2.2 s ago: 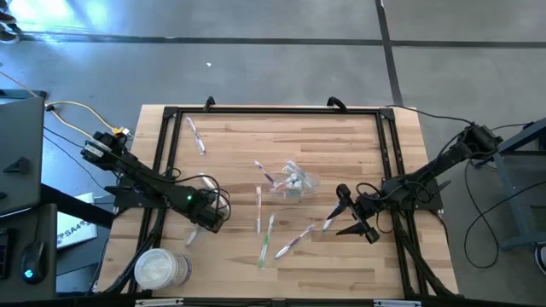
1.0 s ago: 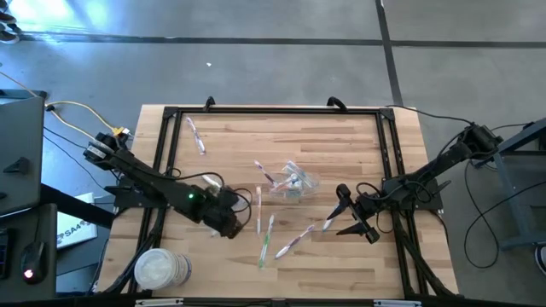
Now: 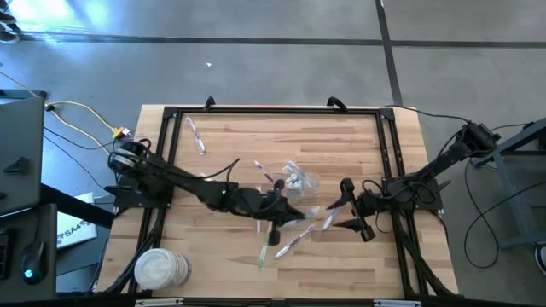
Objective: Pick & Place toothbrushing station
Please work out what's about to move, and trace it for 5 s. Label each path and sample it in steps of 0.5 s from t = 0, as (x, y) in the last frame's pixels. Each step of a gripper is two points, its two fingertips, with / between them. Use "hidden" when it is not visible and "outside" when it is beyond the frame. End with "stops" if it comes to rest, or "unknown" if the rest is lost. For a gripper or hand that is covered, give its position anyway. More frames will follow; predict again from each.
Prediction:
wrapped white toothbrush: (299, 218) (306, 214) (309, 213) (310, 213) (310, 213) (311, 213) (313, 213) (321, 194) (327, 175) (315, 175) (308, 177)
robot's left gripper: (305, 217)/(305, 217) (313, 212)/(313, 212) (315, 211)/(315, 211) (316, 212)/(316, 213) (316, 212)/(316, 212) (316, 212)/(316, 213) (314, 210)/(314, 218) (294, 207)/(294, 215) (270, 194)/(270, 203) (258, 189)/(260, 197) (257, 189)/(258, 197)
robot's right gripper: (332, 226)/(326, 211) (325, 216)/(322, 201) (321, 217)/(319, 202) (315, 220)/(313, 206) (313, 214)/(313, 213) (313, 214)/(313, 213) (313, 214)/(313, 213) (322, 198)/(322, 198) (326, 170)/(326, 170) (313, 171)/(313, 171) (307, 175)/(307, 175)

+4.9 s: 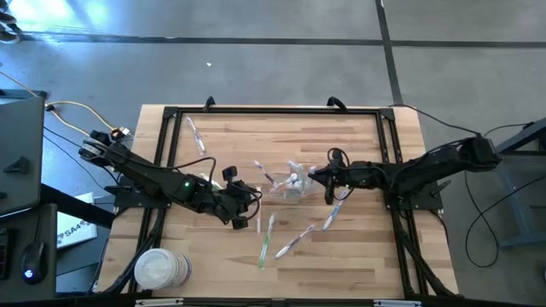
robot's left gripper: (257, 189)/(258, 197) (255, 189)/(257, 197) (252, 193)/(254, 201) (258, 200)/(259, 207) (260, 202)/(262, 208) (258, 201)/(260, 208) (260, 203)/(262, 210) (259, 197)/(264, 211) (246, 200)/(249, 217) (224, 184)/(225, 200) (228, 184)/(228, 199)
robot's right gripper: (307, 174)/(307, 174) (306, 180)/(308, 173) (307, 179)/(309, 168) (315, 196)/(314, 185) (323, 217)/(320, 205) (325, 219)/(321, 206) (324, 216)/(321, 203) stops

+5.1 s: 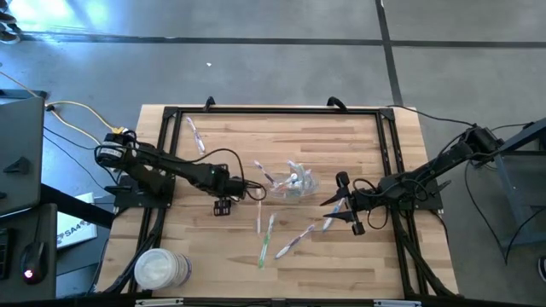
wrapped green toothbrush: hidden hidden hidden (238, 202) (256, 203) (275, 186) (274, 173) (277, 175) (278, 178) (278, 181) (278, 183)
robot's left gripper: (227, 184)/(227, 199) (222, 187)/(224, 200) (229, 195)/(229, 196) (245, 197)/(245, 197) (264, 205)/(264, 205) (281, 187)/(281, 187) (277, 167)/(277, 167) (281, 167)/(281, 167) (276, 173)/(276, 173) (273, 183)/(273, 183) (273, 184)/(273, 184)

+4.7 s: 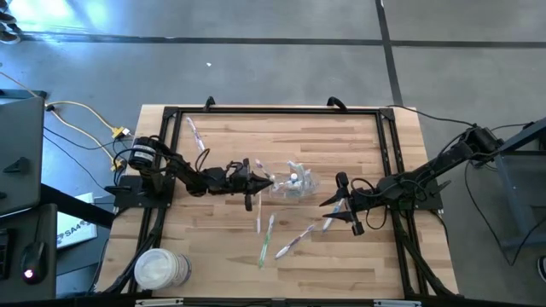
robot's left gripper: (273, 184)/(273, 184) (273, 184)/(273, 184) (272, 187)/(272, 188) (272, 182)/(273, 189) (272, 186)/(270, 194) (269, 198)/(266, 206) (268, 203)/(264, 211) (267, 206)/(262, 213) (267, 206)/(262, 213) (267, 206)/(262, 213) (264, 216)/(259, 223)
robot's right gripper: (322, 216)/(319, 207) (322, 216)/(319, 207) (322, 216)/(319, 207) (322, 216)/(319, 207) (333, 238)/(328, 229) (332, 239)/(328, 230) (313, 237)/(310, 229) (312, 236)/(308, 225) (312, 236)/(308, 226) (310, 234)/(309, 231) (310, 228)/(310, 228)

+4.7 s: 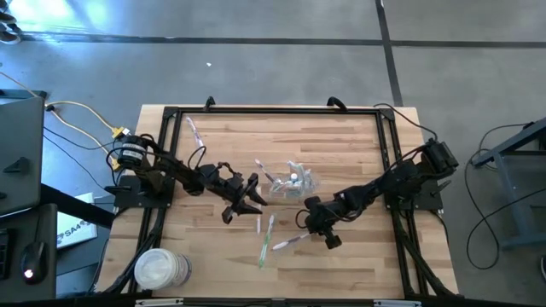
wrapped purple toothbrush: (294, 240) (296, 236) (297, 233) (299, 229) (296, 228) (295, 226) (294, 225) (295, 225) (297, 224) stops
robot's left gripper: (267, 207)/(262, 214) (266, 216)/(261, 222) (283, 234)/(281, 239) (291, 234)/(289, 240) (290, 234)/(288, 240) (289, 234)/(289, 237) (289, 232)/(289, 232) (292, 227)/(292, 228) (298, 229)/(297, 230) (298, 225)/(298, 226) (298, 224)/(298, 225)
robot's right gripper: (309, 233)/(309, 233) (314, 224)/(313, 224) (312, 225)/(312, 225) (312, 217)/(312, 217) (310, 213)/(310, 213) (309, 214)/(309, 214) (309, 217)/(309, 215) (318, 230)/(321, 217) (313, 232)/(316, 220) (300, 226)/(301, 215) (299, 224)/(299, 223)

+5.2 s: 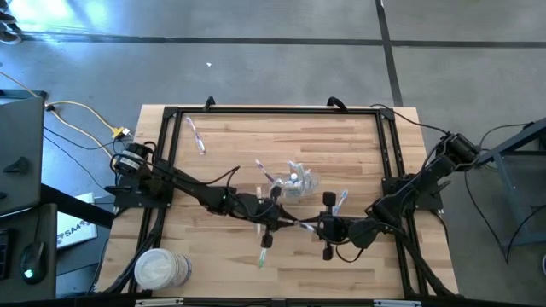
wrapped purple toothbrush: (299, 223) (301, 223) (311, 223) (334, 203) (335, 191) (323, 186) (311, 181) (306, 176) (304, 175) stops
robot's left gripper: (298, 221)/(298, 224) (298, 220)/(298, 224) (299, 214)/(297, 228) (295, 202)/(297, 215) (295, 199)/(297, 213) (296, 204)/(297, 218) (297, 207)/(296, 221) (296, 209)/(295, 224) stops
robot's right gripper: (299, 224)/(299, 223) (300, 223)/(300, 222) (306, 220)/(307, 219) (333, 199)/(333, 198) (334, 177)/(335, 176) (322, 180)/(323, 179) (314, 180)/(314, 179) (312, 183)/(312, 182) (310, 186)/(312, 182) (310, 189)/(315, 179) (330, 216)/(331, 208)

